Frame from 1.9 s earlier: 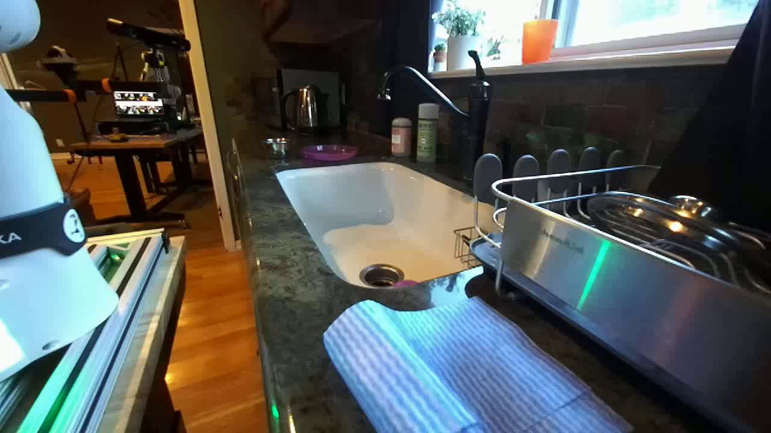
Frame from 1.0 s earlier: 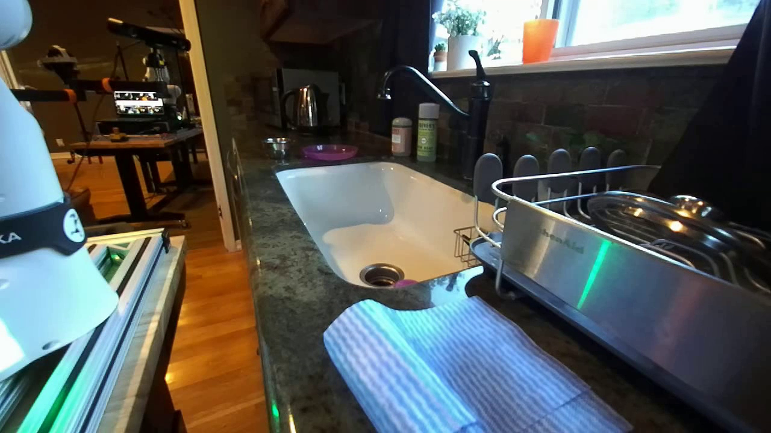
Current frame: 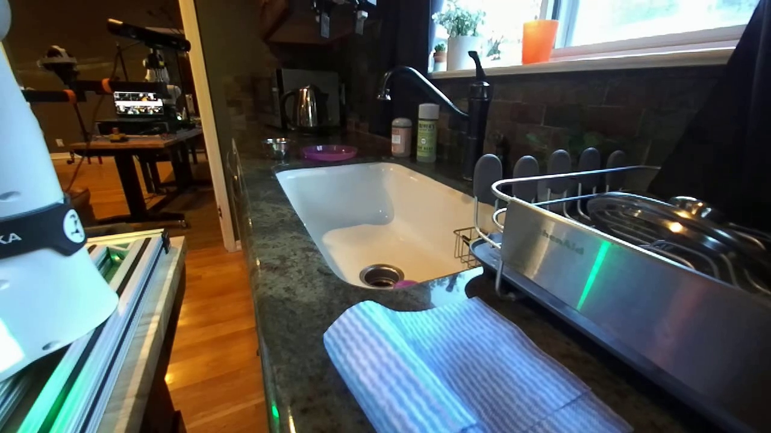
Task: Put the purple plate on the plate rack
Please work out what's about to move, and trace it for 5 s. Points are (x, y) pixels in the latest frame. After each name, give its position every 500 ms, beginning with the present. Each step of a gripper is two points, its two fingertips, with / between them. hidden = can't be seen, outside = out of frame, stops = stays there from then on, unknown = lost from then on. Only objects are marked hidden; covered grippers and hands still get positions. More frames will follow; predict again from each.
gripper: (359, 34)/(327, 36) (360, 59)/(331, 58) (346, 110)/(321, 104) (348, 109)/(323, 103) (348, 109)/(323, 103) (343, 114)/(327, 109) (343, 135)/(333, 131) (346, 140)/(336, 135) (344, 151)/(335, 146) (341, 158)/(336, 155) (340, 159)/(338, 157)

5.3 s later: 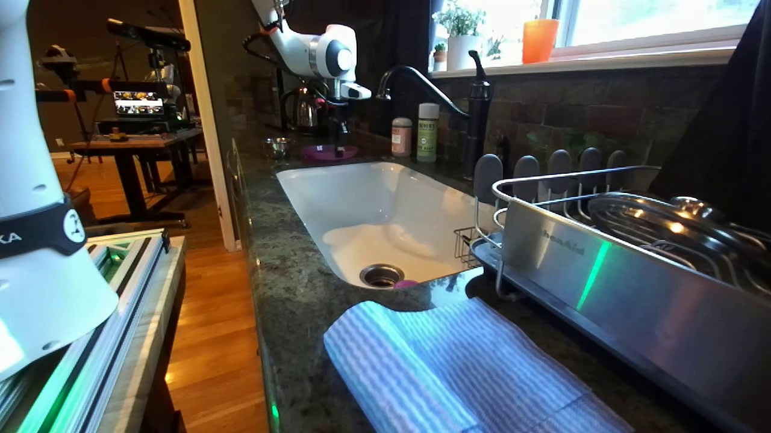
purple plate: (330, 153) (336, 140) (335, 107) (333, 73) (335, 41) (331, 16) (331, 6) hidden hidden hidden hidden
gripper: (341, 156)/(340, 155) (345, 138)/(345, 138) (341, 100)/(340, 100) (331, 64)/(330, 64) (330, 33)/(330, 33) (309, 5)/(309, 5) outside outside outside outside outside

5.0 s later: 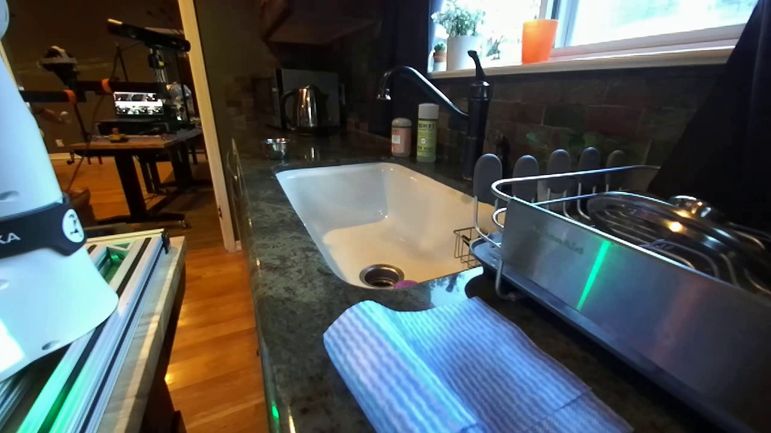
purple plate: hidden hidden hidden hidden hidden hidden (561, 0) (664, 0) (655, 13) (637, 64) (637, 105)

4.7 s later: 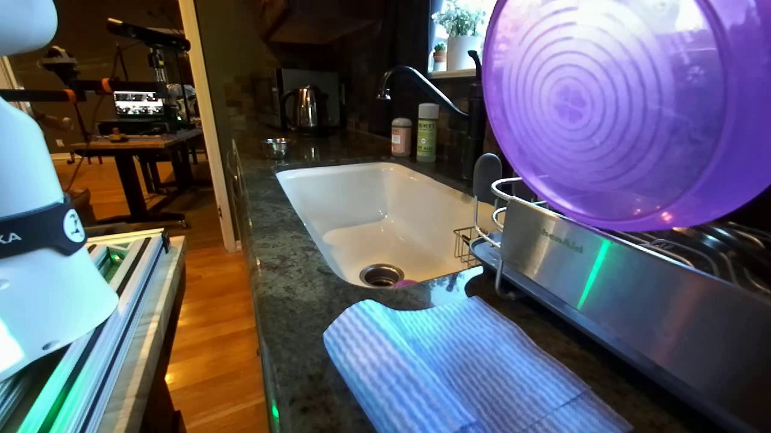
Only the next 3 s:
purple plate: (628, 91) (646, 115) (669, 111) (655, 127) (653, 153) (663, 168) (663, 168)
gripper: outside outside outside outside/(583, 2) (572, 41)/(575, 45) (576, 13)/(610, 64) outside

